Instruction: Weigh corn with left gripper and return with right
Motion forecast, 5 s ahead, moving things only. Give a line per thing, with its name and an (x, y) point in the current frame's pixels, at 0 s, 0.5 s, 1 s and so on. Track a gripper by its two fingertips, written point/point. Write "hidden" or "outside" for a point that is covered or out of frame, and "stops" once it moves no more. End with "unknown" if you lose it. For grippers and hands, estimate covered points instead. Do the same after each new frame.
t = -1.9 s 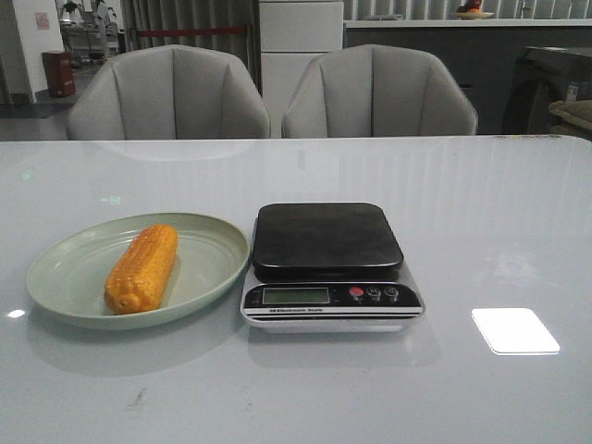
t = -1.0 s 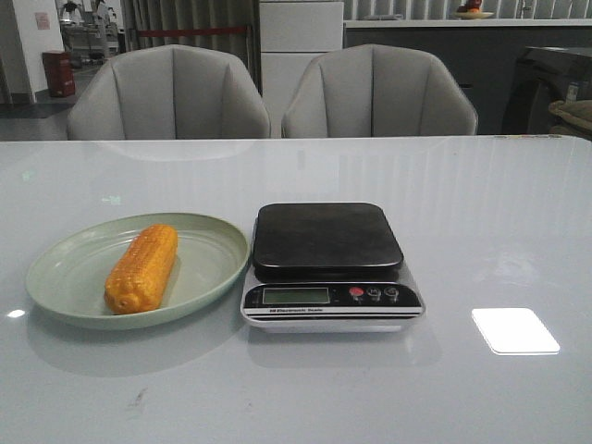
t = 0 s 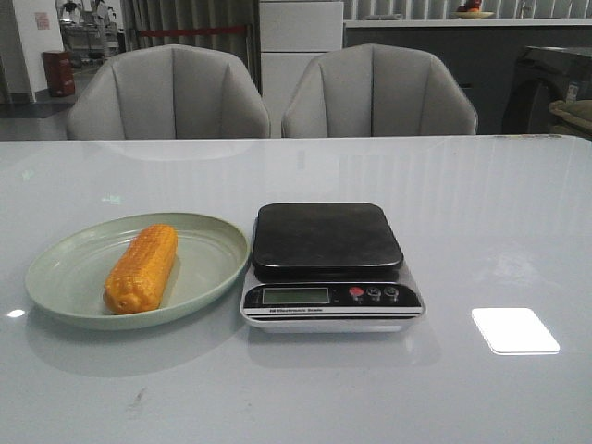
orange corn cob: (142, 268) (142, 268) (142, 268) (142, 268) (142, 268) (143, 268) (159, 252) (231, 196) (267, 208) (303, 220) (317, 225)
robot's left gripper: outside outside outside outside (47, 204)/(114, 204) (105, 252)/(168, 253) (135, 304)/(178, 305) (241, 216)/(275, 215) (298, 250)/(342, 244) (310, 250)/(370, 239) (306, 235)/(368, 226)

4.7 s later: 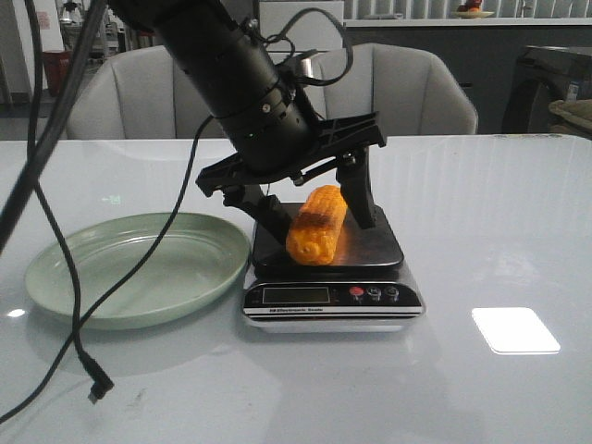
robot's left gripper: (317, 247)/(377, 235) (292, 197)/(355, 190) (166, 107)/(233, 102) outside outside stops
robot's right gripper: outside outside outside outside outside outside outside outside outside outside (368, 148)/(440, 156)

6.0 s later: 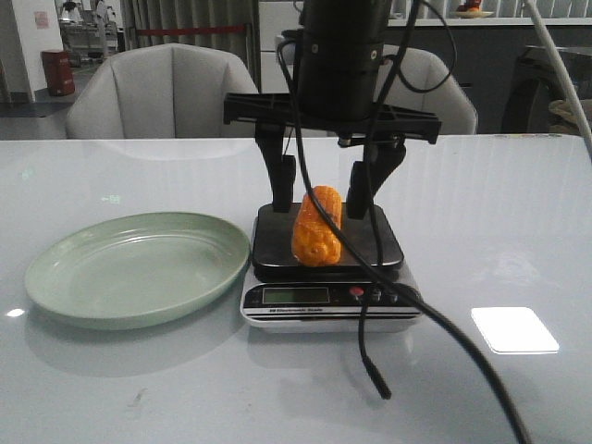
orange corn cob: (317, 227) (308, 218) (176, 199) (133, 238) (122, 271) stops
robot's right gripper: (288, 221)/(349, 228) (288, 258)/(340, 263) (148, 228)/(205, 238) (88, 273)/(147, 287) (113, 244)/(181, 264) (206, 174)/(279, 180) (291, 94)/(354, 107) (398, 12)/(470, 29) outside outside outside

